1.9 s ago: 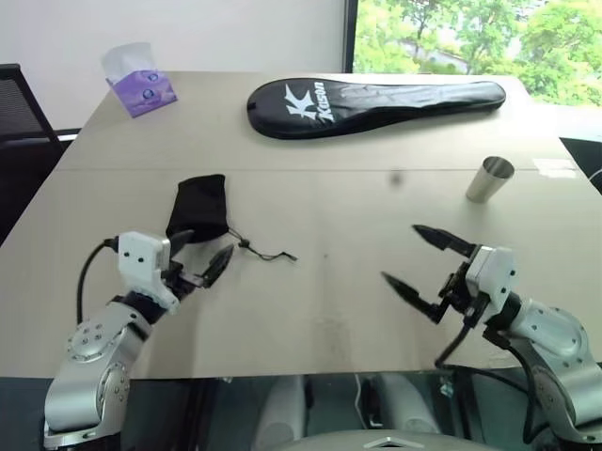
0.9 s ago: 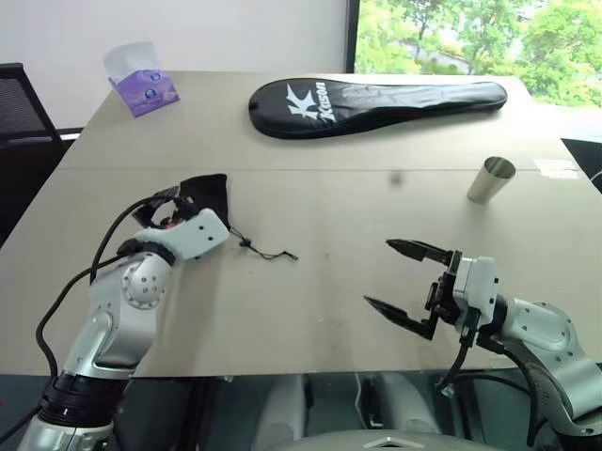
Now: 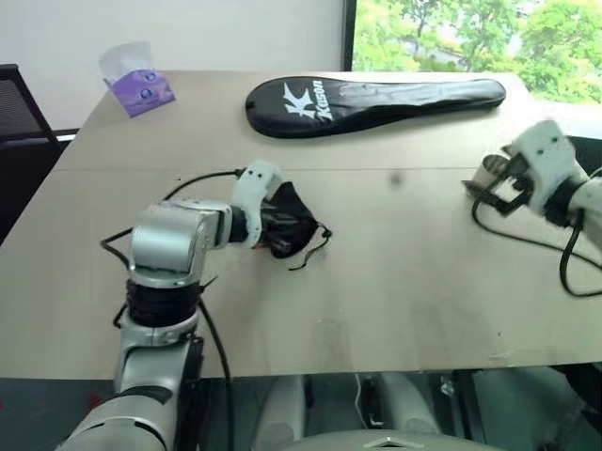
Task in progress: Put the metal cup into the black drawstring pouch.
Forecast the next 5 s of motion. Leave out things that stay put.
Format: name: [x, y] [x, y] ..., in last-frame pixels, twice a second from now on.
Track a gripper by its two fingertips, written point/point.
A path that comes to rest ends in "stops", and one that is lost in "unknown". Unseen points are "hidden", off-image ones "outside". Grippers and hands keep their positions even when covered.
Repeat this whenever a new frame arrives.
metal cup: [490, 179] [490, 179] [491, 173] [426, 219] [374, 214] [344, 218] hidden hidden hidden hidden hidden
black drawstring pouch: [287, 221] [291, 217] [296, 213] [321, 206] [329, 206] [320, 210] [310, 214] [306, 210] [310, 208] [312, 212] [305, 208]
left gripper: [307, 218]/[312, 223] [309, 213]/[315, 218] [313, 208]/[319, 212] [337, 195]/[341, 200] [345, 193]/[348, 198] [345, 206]/[349, 210] [341, 206]/[344, 211] [334, 194]/[338, 201] [337, 183]/[342, 190] [334, 189]/[339, 195] [314, 185]/[319, 191]
right gripper: [480, 186]/[498, 156] [478, 188]/[499, 165] [482, 183]/[495, 169] [417, 222]/[435, 210] [368, 212]/[388, 207] [335, 226]/[353, 220] [313, 227]/[326, 219] [298, 221]/[308, 211] [300, 216]/[311, 206] [311, 218]/[325, 195] [334, 231]/[350, 195]

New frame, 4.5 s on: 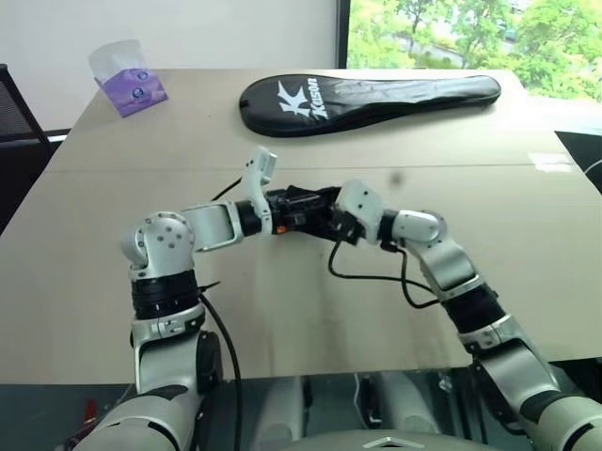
black drawstring pouch: [312, 212] [305, 208] [306, 209] [307, 210] [308, 211] [308, 214] [308, 213] [314, 209] [344, 217] [338, 214] [332, 211]
left gripper: [334, 189]/[339, 195] [314, 185]/[319, 191] [313, 189]/[318, 195] [315, 191]/[320, 196] [317, 192]/[322, 198] [317, 195]/[322, 200] [318, 195]/[323, 201] [325, 188]/[330, 193] [353, 195]/[359, 200] [335, 191]/[340, 195] [324, 187]/[328, 192]
right gripper: [311, 218]/[325, 195] [334, 231]/[350, 195] [302, 224]/[325, 191] [293, 224]/[322, 193] [301, 227]/[323, 205] [313, 229]/[325, 216] [312, 234]/[329, 214] [317, 232]/[335, 207] [312, 239]/[334, 200] [345, 250]/[369, 222] [354, 248]/[378, 229]

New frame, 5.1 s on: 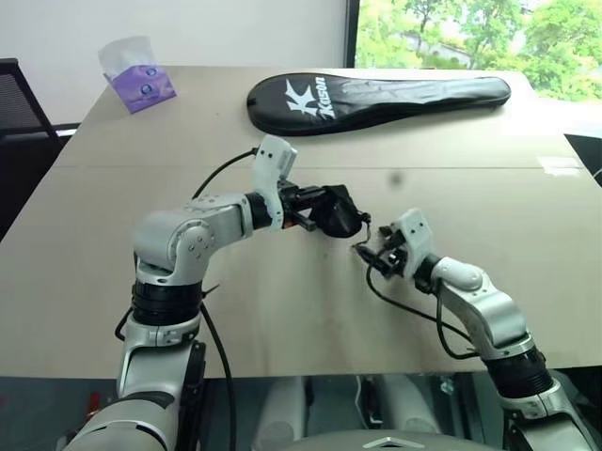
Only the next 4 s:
black drawstring pouch: [332, 210] [332, 209] [357, 217] [360, 210] [357, 210] [352, 213] [345, 214] [339, 203] [337, 198]
left gripper: [323, 187]/[327, 192] [320, 186]/[325, 191] [322, 175]/[339, 185] [372, 147]/[391, 167] [400, 146]/[426, 176] [390, 177]/[404, 194] [379, 199]/[385, 207] [339, 176]/[361, 191] [264, 202]/[295, 213]
right gripper: [355, 247]/[378, 229] [366, 226]/[372, 223] [422, 164]/[427, 160] [418, 127]/[423, 122] [420, 128]/[425, 122] [463, 140]/[466, 134] [495, 152]/[498, 148] [446, 225]/[474, 205] [438, 255]/[480, 233]

